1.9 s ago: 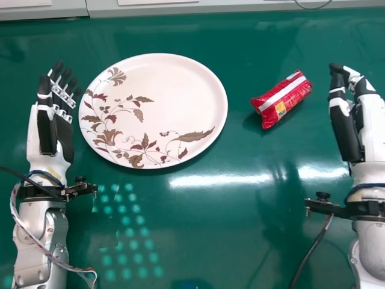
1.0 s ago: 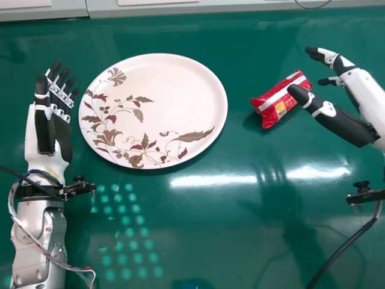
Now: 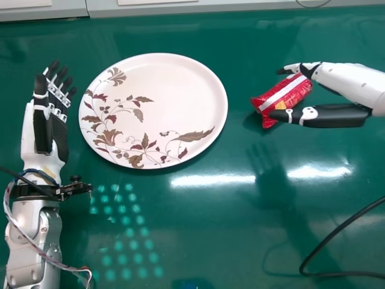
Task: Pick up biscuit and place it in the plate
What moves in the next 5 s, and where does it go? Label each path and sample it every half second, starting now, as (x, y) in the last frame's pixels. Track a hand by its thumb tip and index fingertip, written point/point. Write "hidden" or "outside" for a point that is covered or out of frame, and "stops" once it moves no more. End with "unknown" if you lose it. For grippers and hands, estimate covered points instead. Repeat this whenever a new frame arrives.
left robot hand: (40, 75)/(56, 61) (41, 76)/(57, 62) (42, 78)/(58, 64) (40, 78)/(57, 64) (39, 78)/(55, 63) (33, 77)/(50, 63) (28, 77)/(44, 62) (24, 76)/(41, 61) (21, 76)/(38, 60) (16, 74)/(33, 60) (7, 70)/(22, 54)
right robot hand: (270, 114)/(277, 72) (277, 120)/(281, 70) (283, 126)/(284, 67) (285, 131)/(280, 70) (283, 126)/(276, 70) (276, 122)/(269, 69) (271, 119)/(264, 70) (271, 122)/(266, 74) (272, 125)/(267, 79) (274, 125)/(272, 82) (270, 119)/(274, 82)

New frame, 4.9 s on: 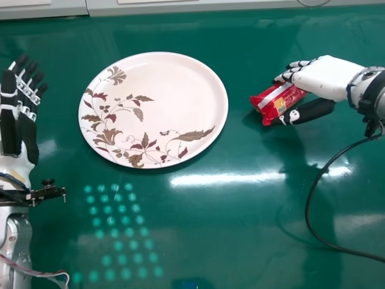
red biscuit packet: (281, 98) (280, 98) (278, 88) (275, 78) (265, 82) (252, 90) (249, 92) stops
left robot hand: (8, 71)/(25, 55) (0, 67)/(10, 49) (0, 68)/(11, 50) (0, 69)/(11, 50) (5, 71)/(18, 53) (11, 73)/(28, 56) (13, 74)/(30, 57) (14, 74)/(30, 58) (12, 74)/(30, 57) (10, 73)/(28, 55) (9, 74)/(26, 56)
right robot hand: (272, 122)/(273, 82) (262, 107)/(277, 81) (258, 98)/(274, 71) (255, 88)/(270, 62) (239, 65)/(253, 48) (220, 39)/(232, 34) (231, 59)/(243, 42) (251, 90)/(262, 55) (255, 106)/(267, 66) (248, 111)/(260, 75) (244, 110)/(257, 76)

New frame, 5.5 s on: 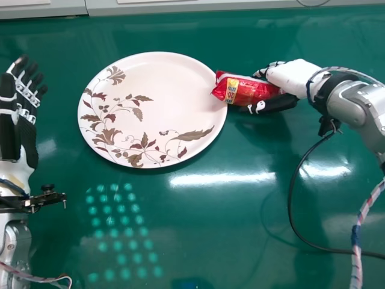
red biscuit packet: (249, 92) (248, 85) (249, 66) (234, 34) (177, 47) (155, 79) (160, 87) (162, 94) (165, 100) stops
left robot hand: (7, 75)/(25, 57) (3, 74)/(18, 56) (0, 73)/(14, 56) (5, 74)/(21, 56) (14, 72)/(31, 56) (18, 71)/(35, 55) (20, 70)/(36, 55) (21, 71)/(38, 55) (39, 76)/(53, 63) (69, 78)/(81, 67) (83, 81)/(94, 69)
right robot hand: (239, 110)/(253, 77) (241, 100)/(256, 73) (242, 79)/(261, 55) (227, 50)/(248, 21) (172, 63)/(190, 33) (151, 92)/(166, 66) (154, 98)/(170, 75) (158, 102)/(166, 64) (180, 70)/(193, 30) (256, 62)/(255, 47) (301, 76)/(289, 66)

